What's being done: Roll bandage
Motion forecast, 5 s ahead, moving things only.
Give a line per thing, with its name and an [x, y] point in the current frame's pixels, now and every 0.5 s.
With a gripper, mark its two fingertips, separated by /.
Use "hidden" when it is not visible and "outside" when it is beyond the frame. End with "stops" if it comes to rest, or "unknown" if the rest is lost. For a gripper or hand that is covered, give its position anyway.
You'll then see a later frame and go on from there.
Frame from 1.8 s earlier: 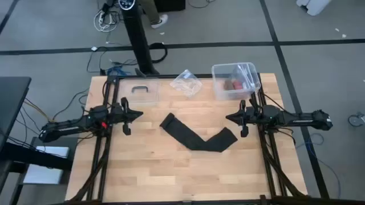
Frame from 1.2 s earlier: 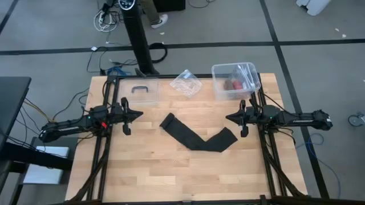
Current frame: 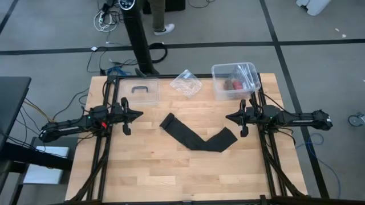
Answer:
black bandage: [197, 139] [197, 139] [197, 139] [197, 139] [197, 139] [197, 139] [197, 141] [196, 143] [196, 146] [197, 150] [197, 151]
robot's right gripper: [226, 117]/[226, 116] [230, 111]/[230, 110] [224, 120]/[224, 118] [226, 127]/[227, 124] [227, 129]/[228, 125] [225, 127]/[225, 127] [219, 128]/[219, 128] [215, 155]/[215, 155] [221, 180]/[221, 179] [222, 189]/[222, 186] [220, 188]/[220, 182]

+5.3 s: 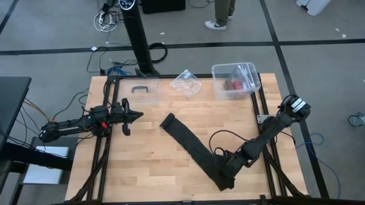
robot's left gripper: [144, 115]/[144, 115] [146, 116]/[146, 117] [150, 115]/[150, 115] [156, 114]/[156, 115] [165, 109]/[165, 110] [172, 114]/[172, 114] [167, 113]/[167, 113] [165, 121]/[165, 122] [168, 124]/[168, 124] [168, 121]/[168, 121] [165, 116]/[165, 117]
robot's right gripper: [219, 175]/[219, 172] [194, 139]/[194, 139] [190, 129]/[190, 129] [194, 134]/[194, 134] [192, 128]/[192, 128] [192, 128]/[192, 128] [192, 128]/[192, 128] [193, 128]/[193, 128] [193, 131]/[193, 130] stops

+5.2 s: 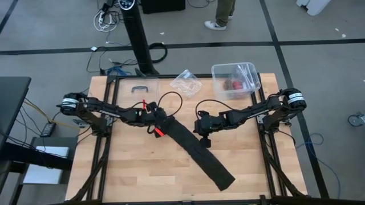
robot's left gripper: [165, 119]/[165, 119] [167, 122]/[167, 122] [167, 120]/[167, 120] [166, 119]/[167, 119] [167, 123]/[168, 124] [166, 125]/[168, 129] [166, 124]/[169, 128] [167, 119]/[168, 120] [165, 117]/[166, 118] [164, 121]/[165, 122] [162, 110]/[163, 111]
robot's right gripper: [194, 132]/[194, 132] [194, 132]/[194, 132] [190, 133]/[190, 132] [190, 133]/[190, 133] [190, 133]/[190, 133] [190, 133]/[190, 132] [190, 133]/[190, 132] [190, 132]/[190, 131] [188, 119]/[188, 118] [188, 111]/[188, 109] [187, 111]/[187, 111]

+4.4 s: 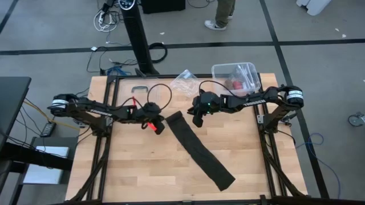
robot's left gripper: [164, 118]/[165, 120] [161, 110]/[162, 111] [171, 113]/[171, 113] [174, 116]/[174, 116] [173, 115]/[173, 116] [173, 115]/[173, 115] [173, 115]/[173, 115] [165, 111]/[165, 111] [165, 126]/[165, 126] [162, 124]/[162, 124] [163, 125]/[165, 125]
robot's right gripper: [188, 113]/[188, 111] [188, 110]/[188, 109] [187, 114]/[187, 114] [187, 121]/[187, 121] [209, 158]/[209, 158] [221, 174]/[220, 174] [229, 177]/[229, 177] [226, 173]/[225, 171] [224, 171]/[223, 168] [206, 143]/[207, 139] [189, 116]/[189, 115]

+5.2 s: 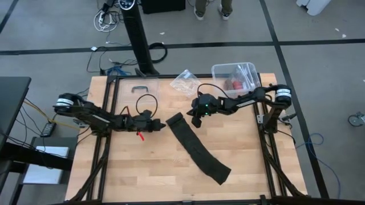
black bandage: [196, 150] [196, 150] [196, 150] [196, 150] [196, 150] [196, 150] [197, 150] [197, 147] [199, 143] stops
robot's left gripper: [164, 126]/[166, 126] [166, 125]/[168, 125] [166, 125]/[169, 125] [167, 121]/[170, 121] [169, 122]/[171, 122] [169, 121]/[172, 121] [174, 121]/[174, 121] [174, 115]/[174, 116] [173, 110]/[174, 110] stops
robot's right gripper: [187, 114]/[187, 114] [185, 112]/[185, 112] [187, 111]/[187, 111] [185, 113]/[185, 113] [185, 113]/[185, 113] [184, 114]/[184, 114] [184, 115]/[184, 115] [193, 124]/[193, 120] [222, 170]/[219, 164] [222, 181]/[219, 176] [221, 178]/[221, 178]

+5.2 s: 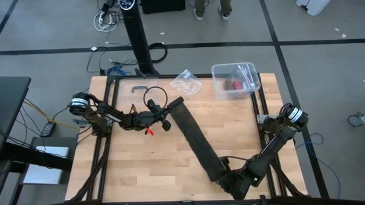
black bandage: [198, 141] [192, 139] [189, 123] [186, 108] [184, 101] [183, 100] [186, 110] [182, 118] [183, 131] [183, 142] [184, 149]
robot's left gripper: [172, 108]/[172, 109] [172, 112]/[172, 112] [174, 120]/[174, 121] [174, 124]/[175, 124] [175, 127]/[175, 128] [179, 139]/[179, 140] [181, 154]/[181, 155] [174, 161]/[174, 162] [173, 165]/[173, 166] [173, 165]/[173, 166] [173, 160]/[173, 161]
robot's right gripper: [220, 179]/[220, 179] [209, 167]/[209, 167] [199, 127]/[199, 127] [192, 90]/[192, 90] [187, 68]/[187, 68] [182, 61]/[182, 61] [184, 66]/[184, 66] [186, 71]/[186, 71] [185, 91]/[185, 90] [187, 96]/[186, 91] [203, 108]/[202, 100]

